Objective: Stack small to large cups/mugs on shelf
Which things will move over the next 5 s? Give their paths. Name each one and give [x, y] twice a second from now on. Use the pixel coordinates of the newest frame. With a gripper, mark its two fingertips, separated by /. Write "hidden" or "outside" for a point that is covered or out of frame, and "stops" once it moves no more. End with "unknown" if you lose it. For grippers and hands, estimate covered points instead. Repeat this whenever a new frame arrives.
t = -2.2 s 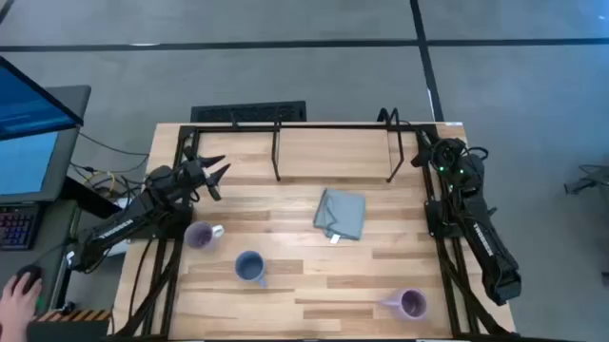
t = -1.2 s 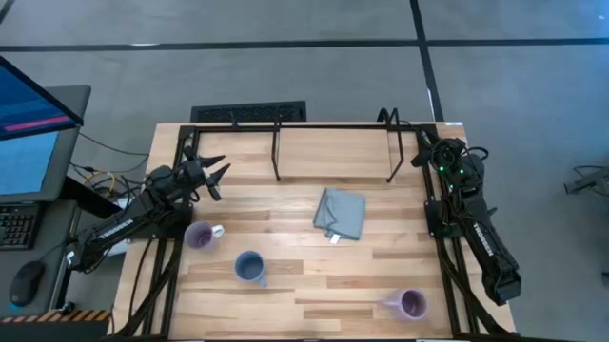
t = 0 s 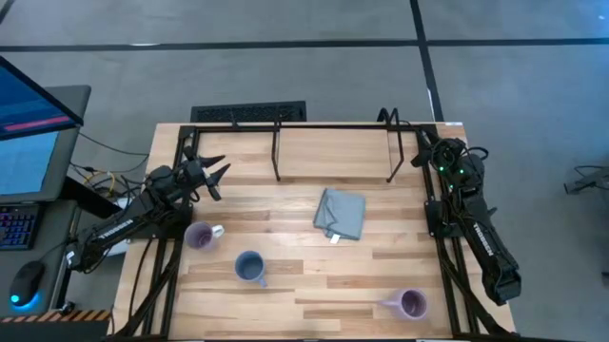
robot's right gripper: [417, 133]/[426, 131] [417, 133]/[426, 131] [417, 133]/[426, 131] [417, 133]/[426, 131] [417, 133]/[426, 131] [417, 133]/[426, 131] [417, 133]/[426, 130] [418, 130]/[428, 127] [420, 129]/[429, 126] [420, 129]/[430, 125] [427, 129]/[437, 120]

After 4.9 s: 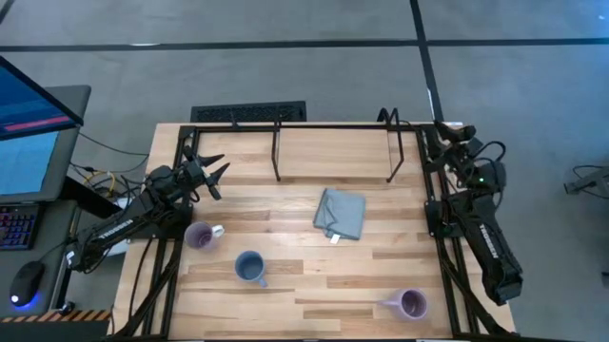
robot's left gripper: [225, 156]/[230, 163] [225, 156]/[230, 163] [225, 156]/[230, 163] [225, 156]/[230, 163] [225, 156]/[230, 163] [225, 156]/[230, 163] [225, 156]/[230, 163] [225, 156]/[230, 163] [225, 156]/[229, 163] [227, 163]/[229, 171] [235, 182]/[233, 191]
robot's right gripper: [425, 128]/[434, 119] [442, 139]/[452, 126] [437, 130]/[445, 116] [431, 118]/[438, 102] [365, 132]/[367, 114] [337, 183]/[337, 166] [312, 209]/[313, 192] [289, 235]/[288, 218] [271, 253]/[271, 236] [284, 244]/[284, 227] [289, 222]/[290, 207]

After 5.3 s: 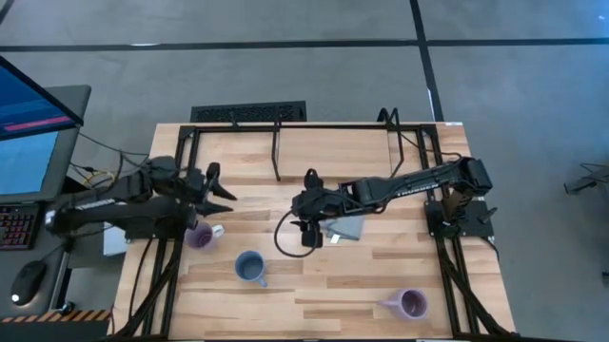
blue mug: [250, 268] [250, 268] [250, 268] [250, 268] [250, 268] [256, 266] [257, 266] [265, 261] [282, 255] [290, 255] [290, 256]
robot's left gripper: [237, 199]/[233, 208] [232, 224]/[229, 233] [222, 249]/[220, 258] [222, 266]/[221, 275] [230, 267]/[231, 275] [240, 267]/[242, 275] [240, 267]/[242, 275] [251, 260]/[253, 268] [266, 246]/[268, 254] [274, 242]/[275, 250] [266, 243]/[266, 251]
robot's right gripper: [291, 223]/[292, 208] [295, 223]/[296, 208] [296, 227]/[297, 212] [297, 235]/[298, 220] [299, 243]/[299, 227] [302, 245]/[302, 229] [303, 245]/[302, 229] [303, 245]/[303, 229] [307, 244]/[306, 229] [305, 244]/[306, 228] [295, 242]/[297, 228]

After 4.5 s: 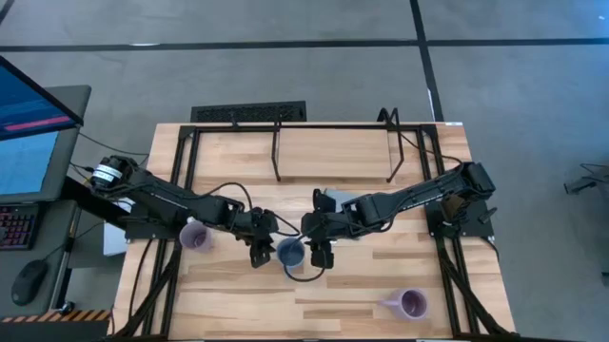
blue mug: [290, 255] [290, 256] [291, 255] [292, 255] [293, 255] [294, 254] [299, 246] [317, 218] [341, 180] [352, 161] [359, 147]
robot's left gripper: [274, 242]/[275, 250] [266, 243]/[266, 251] [257, 240]/[258, 249] [256, 240]/[257, 248] [257, 239]/[257, 248] [260, 230]/[260, 239] [243, 185]/[245, 195] [229, 172]/[232, 181] [234, 176]/[237, 185] [232, 170]/[235, 179] [229, 166]/[234, 175]
robot's right gripper: [305, 244]/[306, 228] [295, 242]/[297, 228] [291, 243]/[294, 229] [292, 247]/[295, 234] [293, 243]/[293, 239] [293, 241]/[294, 239] [298, 235]/[298, 234] [311, 202]/[311, 200] [342, 165]/[343, 163] [355, 143]/[355, 142] [361, 133]/[362, 131]

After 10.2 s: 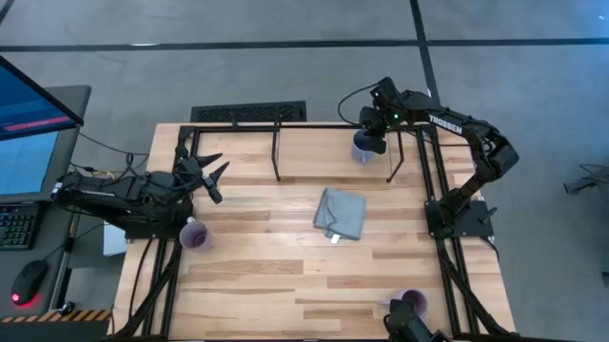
robot's left gripper: [223, 154]/[229, 162] [223, 154]/[229, 162] [223, 154]/[229, 162] [223, 154]/[229, 162] [223, 155]/[229, 162] [223, 155]/[229, 162] [224, 155]/[229, 163] [227, 159]/[232, 167] [229, 164]/[233, 172] stops
robot's right gripper: [364, 134]/[365, 131] [364, 134]/[364, 130] [363, 136]/[364, 128] [363, 138]/[365, 127] [363, 139]/[365, 127] [361, 137]/[363, 125] [361, 130]/[364, 117] [352, 132]/[355, 118] [363, 173]/[361, 156] [372, 193]/[370, 175] [369, 203]/[367, 187]

